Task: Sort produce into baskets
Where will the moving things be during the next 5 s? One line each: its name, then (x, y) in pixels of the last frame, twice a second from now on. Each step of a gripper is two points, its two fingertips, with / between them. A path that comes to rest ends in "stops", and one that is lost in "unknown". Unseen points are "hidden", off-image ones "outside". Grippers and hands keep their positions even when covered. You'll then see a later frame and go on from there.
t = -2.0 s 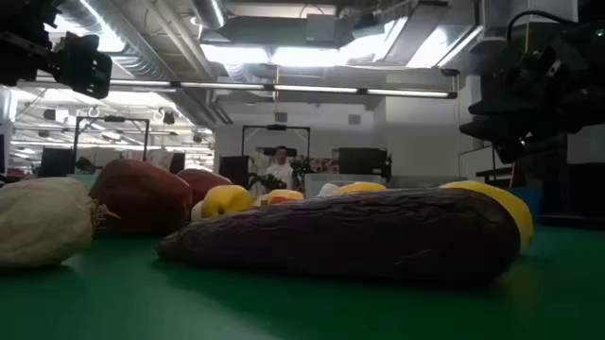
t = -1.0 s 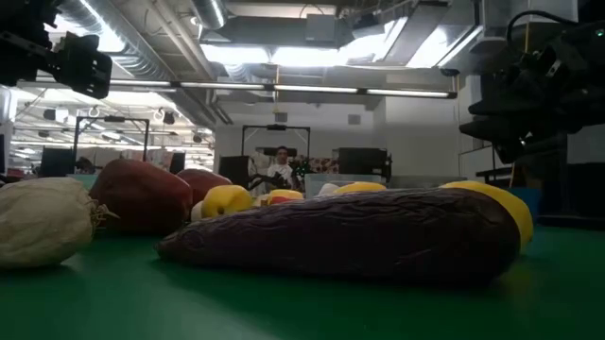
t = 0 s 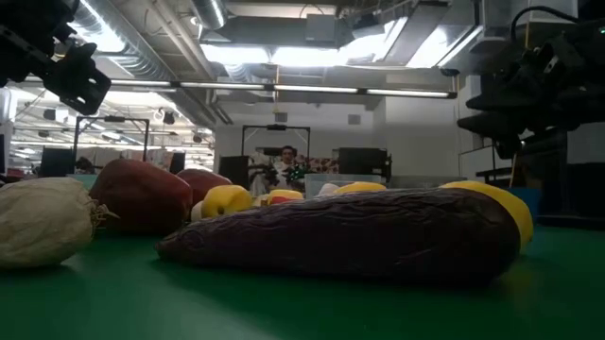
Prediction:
robot's left gripper: (91, 47)/outside (149, 38)/(134, 14) (149, 36)/(140, 12) (149, 36)/outside outside outside outside (182, 4)/outside (181, 11)/outside stops
robot's right gripper: (466, 108)/(459, 126) (464, 95)/(456, 114) (462, 89)/(454, 106) (470, 40)/(459, 58) (463, 18)/(459, 34) (432, 76)/(418, 85) (432, 117)/(404, 112) (425, 182)/(392, 171) (382, 168)/(360, 155) (390, 181)/(362, 161) (369, 180)/(395, 189)

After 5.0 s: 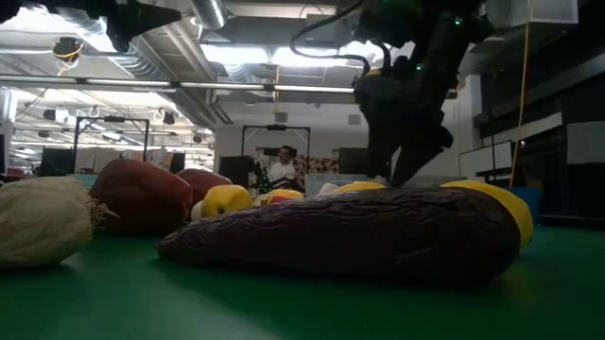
robot's left gripper: (181, 16)/outside (181, 21)/outside (181, 23)/outside (181, 23)/outside (180, 31)/(176, 3) (179, 34)/(176, 6) (179, 34)/(176, 5) (179, 34)/(176, 5) (179, 36)/(177, 6) (177, 48)/(175, 18) (176, 53)/(175, 23)
robot's right gripper: (369, 180)/(395, 189) (380, 231)/(417, 232) (402, 232)/(406, 232) (431, 185)/(434, 186) outside outside outside outside/(524, 16) (368, 27)/(374, 40) (314, 23)/(310, 42) (293, 98)/(295, 109)

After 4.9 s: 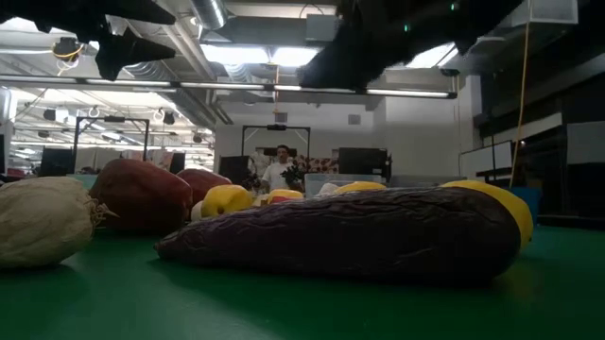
red chili pepper: (317, 208) (317, 208) (317, 208) (317, 208) (318, 208) (316, 202) (298, 172) (379, 115) hidden hidden hidden
yellow lemon: (360, 196) (360, 196) (360, 196) (372, 196) stops
robot's right gripper: (296, 80)/(299, 92) (293, 149)/(292, 154) (281, 189)/(284, 188) (308, 218)/(307, 213) (313, 223)/(313, 220) (310, 219)/(310, 217) (279, 173)/(280, 174) (363, 124)/(355, 129) outside outside outside

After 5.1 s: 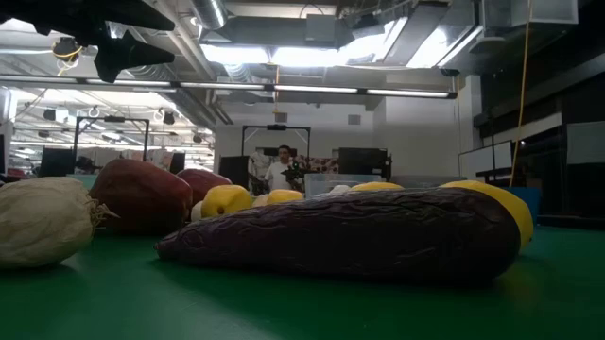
robot's left gripper: (175, 57)/(174, 29) (175, 57)/(174, 29) (172, 66)/(172, 40) (171, 68)/(172, 41) (170, 72)/(172, 47) (170, 74)/(172, 50) (169, 79)/(171, 54) stops
robot's right gripper: outside outside (341, 65)/(345, 65) (284, 83)/(291, 88) (248, 150)/(259, 150) (246, 178)/(258, 174) (244, 217)/(257, 209) (253, 215)/(258, 211) (257, 190)/(262, 188) (309, 142)/(312, 143) (340, 152)/(344, 153)

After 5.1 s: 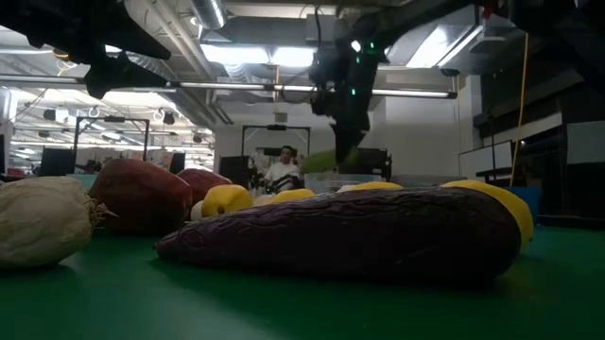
light green gourd: (329, 161) (338, 169) (349, 146) hidden hidden hidden hidden hidden hidden hidden hidden
green cucumber: hidden hidden hidden hidden hidden hidden hidden hidden (137, 151) (279, 74) (320, 101)
robot's left gripper: (167, 82)/(170, 57) (167, 82)/(170, 58) (167, 83)/(170, 58) (167, 82)/(170, 58) (164, 86)/(162, 58) (137, 150)/(151, 144) (141, 186)/(162, 187) (129, 225)/(147, 225) (199, 162)/(213, 154) (305, 62)/(316, 52) (327, 89)/(337, 81)
robot's right gripper: (341, 164)/(345, 164) (354, 175)/(357, 176) (361, 155)/(364, 155) (367, 181)/(372, 180) (360, 159)/(368, 161) (361, 56)/(364, 70) outside/(389, 8) outside/(396, 5) outside outside outside

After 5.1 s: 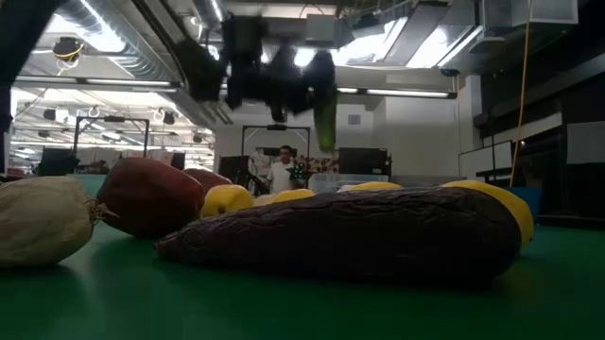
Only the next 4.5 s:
green cucumber: (324, 106) (333, 153) hidden hidden hidden hidden hidden hidden hidden hidden
large yellow fruit: (480, 219) (480, 219) (480, 219) (480, 219) (480, 219) (480, 219) (479, 219) (475, 220) (471, 220) (468, 220)
robot's left gripper: (327, 103)/(337, 96) (338, 147)/(348, 139) (354, 119)/(364, 97) outside outside outside outside outside outside outside
robot's right gripper: outside outside outside outside outside (306, 65)/(293, 100) (310, 210)/(303, 208) (320, 258)/(316, 247) (268, 198)/(270, 196) outside

